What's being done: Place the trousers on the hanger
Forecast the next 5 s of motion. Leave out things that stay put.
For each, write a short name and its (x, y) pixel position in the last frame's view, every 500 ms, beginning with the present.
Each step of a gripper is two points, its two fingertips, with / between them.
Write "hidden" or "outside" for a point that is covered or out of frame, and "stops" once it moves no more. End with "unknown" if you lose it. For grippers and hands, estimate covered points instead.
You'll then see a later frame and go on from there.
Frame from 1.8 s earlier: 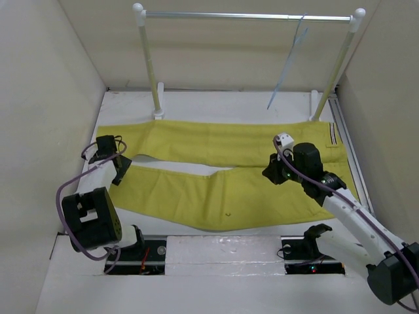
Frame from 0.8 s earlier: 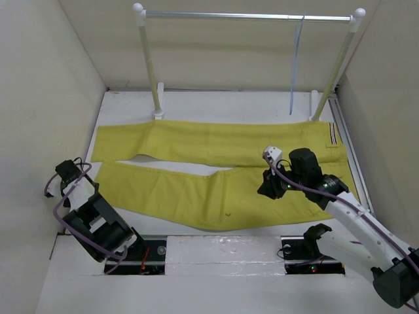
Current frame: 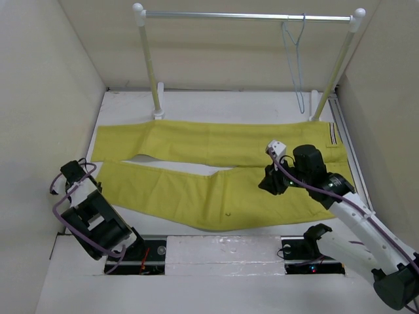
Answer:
yellow trousers: (230, 172) (232, 171) (234, 171) (234, 171) (234, 171) (233, 168) (231, 156) (231, 149) stops
light blue wire hanger: (295, 63) (291, 61) (293, 59) (293, 58) (292, 60) (295, 56) (292, 57) (295, 55) (296, 54) (289, 56) (289, 61)
robot's left gripper: (97, 198)/(98, 196) (89, 164)/(90, 162) (107, 146)/(108, 144) (111, 145)/(112, 143) (106, 147)/(106, 146) (99, 154)/(100, 152) (94, 153)/(94, 152) (83, 133)/(84, 132) (88, 124)/(102, 111) (91, 151)/(101, 138) (104, 151)/(108, 145)
robot's right gripper: (258, 185)/(261, 182) (271, 182)/(283, 178) (337, 189)/(346, 195) (344, 205)/(352, 216) (339, 208)/(343, 213) (350, 197)/(350, 197) (357, 144)/(357, 144) (341, 120)/(341, 120) (326, 108)/(340, 115) (330, 116)/(330, 116) (286, 135)/(294, 136)

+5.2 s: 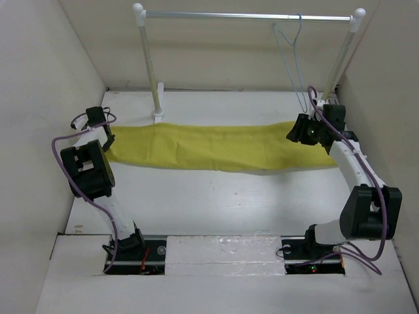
yellow trousers: (229, 147) (229, 147) (229, 147) (229, 147) (228, 148) (227, 154) (223, 169) (223, 169) (223, 169) (212, 170) (201, 172)
light blue wire hanger: (291, 63) (282, 61) (282, 61) (284, 61) (290, 64) (289, 59) (291, 58) (289, 57) (289, 58) (289, 59) (292, 60)
robot's left gripper: (105, 148)/(107, 146) (100, 141)/(101, 140) (86, 149)/(101, 134) (105, 168)/(118, 153) (113, 159)/(115, 157) (107, 162)/(108, 161) (101, 177)/(104, 173) (183, 146)/(189, 142) (200, 168)/(202, 168) (184, 174)/(185, 174) (188, 180)/(189, 180)
robot's right gripper: (288, 136)/(295, 138) (290, 140)/(298, 141) (288, 141)/(296, 142) (304, 153)/(316, 159) (303, 159)/(308, 167) (308, 168)/(308, 168) (309, 181)/(322, 193) (333, 174)/(341, 191) (338, 178)/(339, 181) (325, 160)/(325, 160) (254, 162)/(254, 162)

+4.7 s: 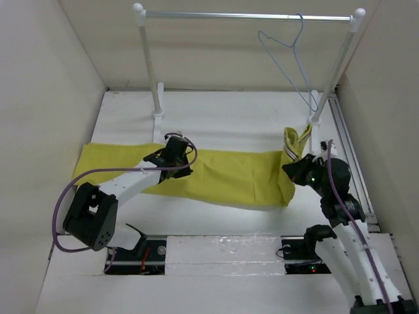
yellow trousers: (200, 173) (202, 171) (213, 171) (226, 170) (190, 170) (179, 180) (178, 181) (170, 181) stops
light blue wire hanger: (289, 60) (295, 59) (293, 58) (280, 56) (284, 63) (285, 61) (283, 62) (293, 62) (291, 58) stops
robot's left gripper: (188, 172)/(189, 172) (191, 185)/(192, 185) (235, 193)/(237, 193) (210, 161)/(214, 160) (116, 99)/(122, 93) (97, 125)/(109, 113) (134, 169)/(144, 160) (120, 173)/(126, 161) (182, 116)/(183, 116) (196, 138)/(199, 137) (196, 139)/(199, 138)
robot's right gripper: (283, 166)/(283, 166) (255, 125)/(255, 125) (298, 92)/(298, 92) (254, 102)/(254, 102) (158, 122)/(158, 122) (164, 165)/(169, 162) (226, 174)/(226, 174) (245, 191)/(245, 191) (262, 88)/(264, 86) (312, 58)/(333, 48) (300, 76)/(311, 70)

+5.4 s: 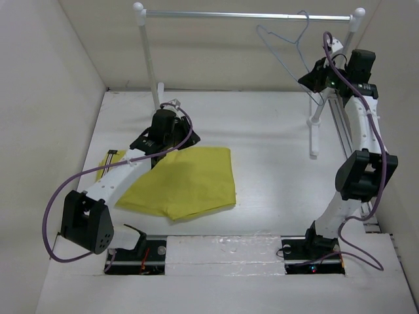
yellow trousers: (169, 181) (169, 181) (169, 181) (169, 181) (169, 181) (169, 181) (169, 181) (169, 181) (169, 181) (169, 181) (182, 180)
light blue wire hanger: (293, 57) (289, 47) (276, 78) (260, 100) (257, 110) (254, 118) (245, 139) (239, 158) (237, 170) (235, 181) (228, 182)
robot's left gripper: (195, 140)/(200, 138) (206, 95)/(220, 92) (246, 85)/(260, 84) (255, 83)/(265, 82) (254, 98)/(262, 97) (253, 111)/(260, 110) (249, 120)/(251, 120) (240, 152)/(241, 151) (230, 166)/(231, 165) (227, 167)/(228, 167) (221, 170)/(223, 169)
robot's right gripper: (298, 79)/(298, 79) (298, 68)/(298, 68) (281, 102)/(281, 102) (265, 120)/(265, 120) (261, 134)/(261, 134) (263, 135)/(263, 135) (251, 151)/(267, 142) (248, 168)/(248, 168) (238, 172)/(238, 172) (227, 180)/(236, 175) (229, 181)/(229, 181)

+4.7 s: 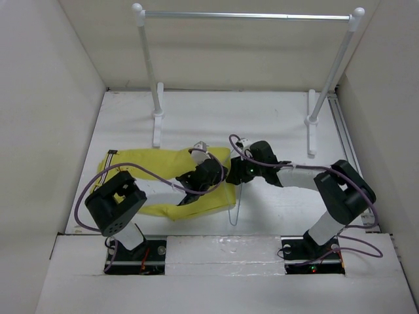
yellow trousers: (169, 181) (189, 180) (208, 178) (218, 175) (221, 161) (224, 147) (234, 157) (233, 159) (231, 148) (256, 116) (289, 101)
light blue wire hanger: (234, 184) (225, 181) (216, 179) (213, 176) (219, 155) (225, 135) (233, 140) (232, 138) (239, 126) (271, 79) (305, 61)
robot's left gripper: (225, 168)/(227, 168) (220, 168)/(221, 168) (209, 168)/(210, 168) (208, 165)/(209, 165) (220, 153)/(222, 153) (228, 113)/(230, 112) (237, 122)/(239, 122) (233, 123)/(235, 123) (219, 93)/(235, 92) (201, 77)/(222, 76) (205, 122)/(224, 123)
robot's right gripper: (226, 181)/(233, 177) (235, 178)/(235, 178) (273, 169)/(273, 169) (279, 171)/(279, 171) (278, 170)/(282, 170) (266, 139)/(277, 130) (222, 153)/(231, 147) (216, 154)/(216, 154) (230, 131)/(230, 131) (263, 82)/(263, 82) (299, 63)/(299, 63)

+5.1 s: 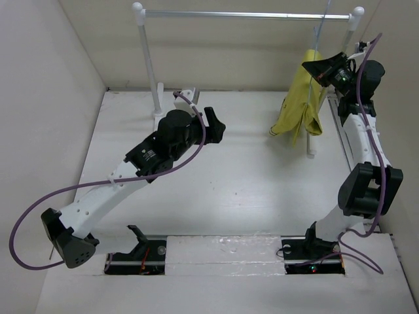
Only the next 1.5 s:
light blue wire hanger: (315, 59) (317, 69) (317, 67) (317, 64)
robot's left gripper: (206, 125)/(224, 125) (205, 131)/(224, 131) (199, 132)/(224, 130) (167, 117)/(191, 108)
robot's right gripper: (303, 62)/(303, 62) (306, 74)/(306, 74) (323, 67)/(334, 73) (302, 95)/(322, 89)

